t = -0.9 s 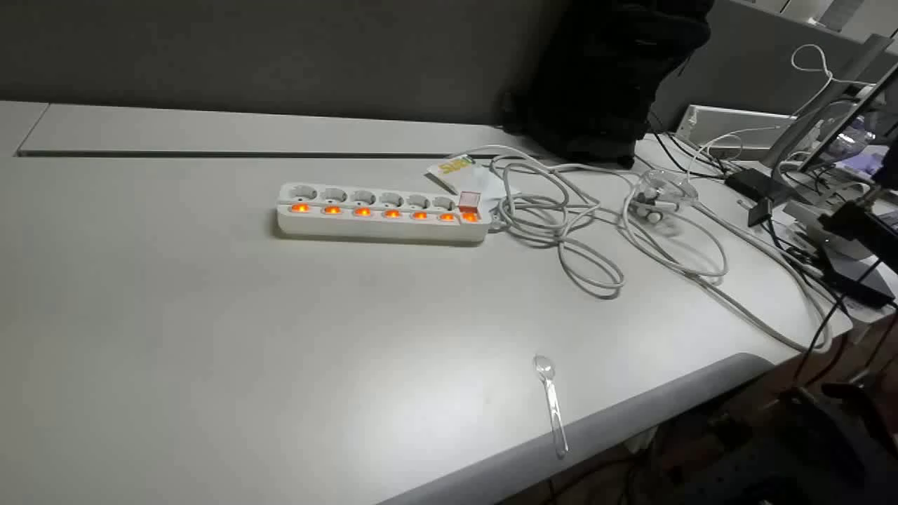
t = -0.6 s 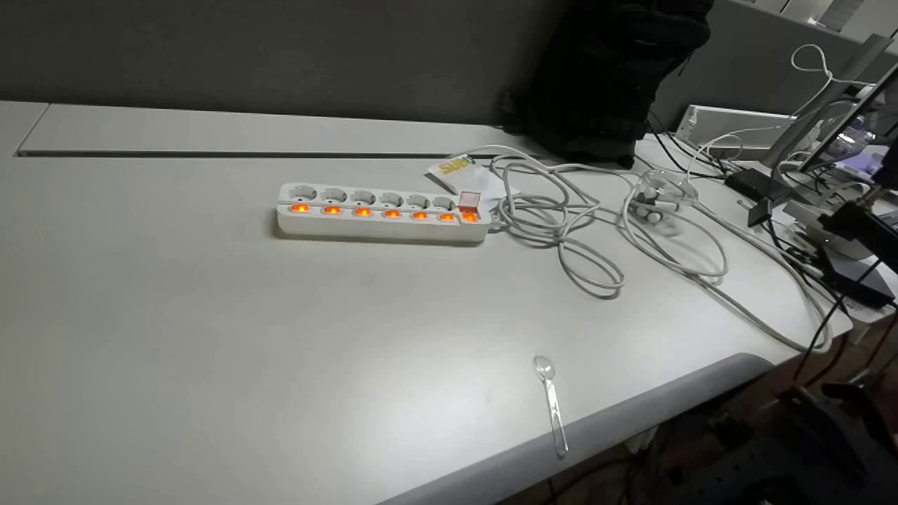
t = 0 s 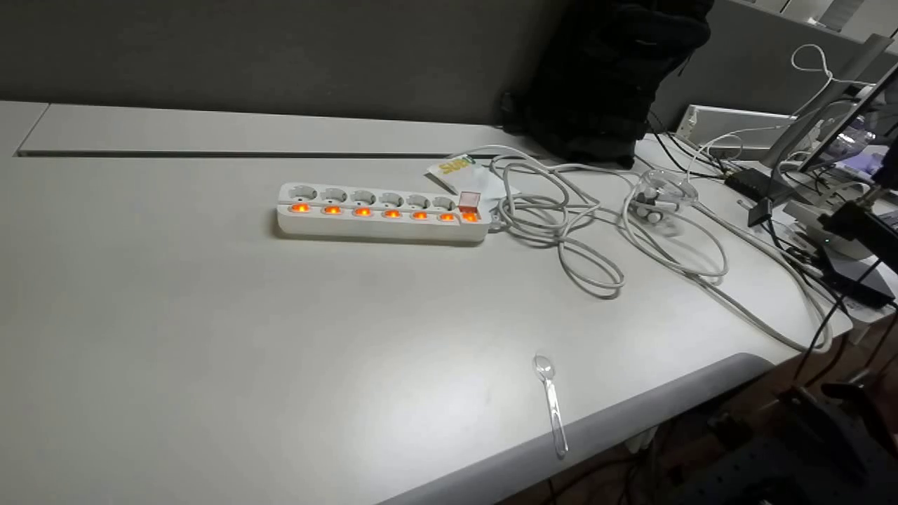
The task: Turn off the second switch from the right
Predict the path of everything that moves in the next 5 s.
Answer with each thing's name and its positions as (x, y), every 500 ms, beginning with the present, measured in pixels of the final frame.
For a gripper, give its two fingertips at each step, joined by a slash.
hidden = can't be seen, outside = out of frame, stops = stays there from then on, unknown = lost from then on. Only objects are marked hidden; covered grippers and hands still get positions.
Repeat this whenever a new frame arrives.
gripper: outside outside (838, 108)/(778, 111) (729, 121)/(673, 131) (628, 152)/(606, 157) (569, 163)/(568, 163) (521, 169)/(521, 169) (517, 167)/(516, 167) (487, 159)/(486, 159) (459, 172)/(459, 172) (451, 181)/(450, 181)

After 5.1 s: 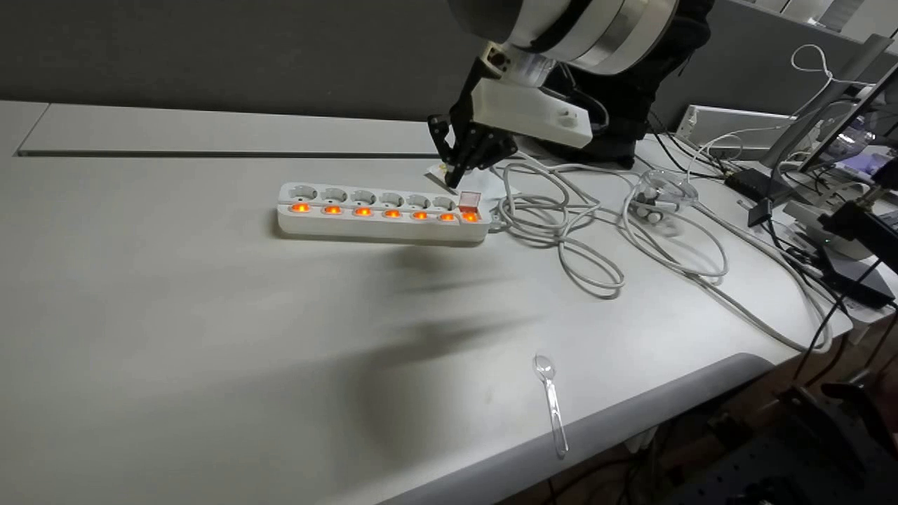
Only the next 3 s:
gripper: (451, 184)/(450, 184) (457, 202)/(456, 202) (451, 208)/(451, 208) (450, 211)/(449, 211) stops

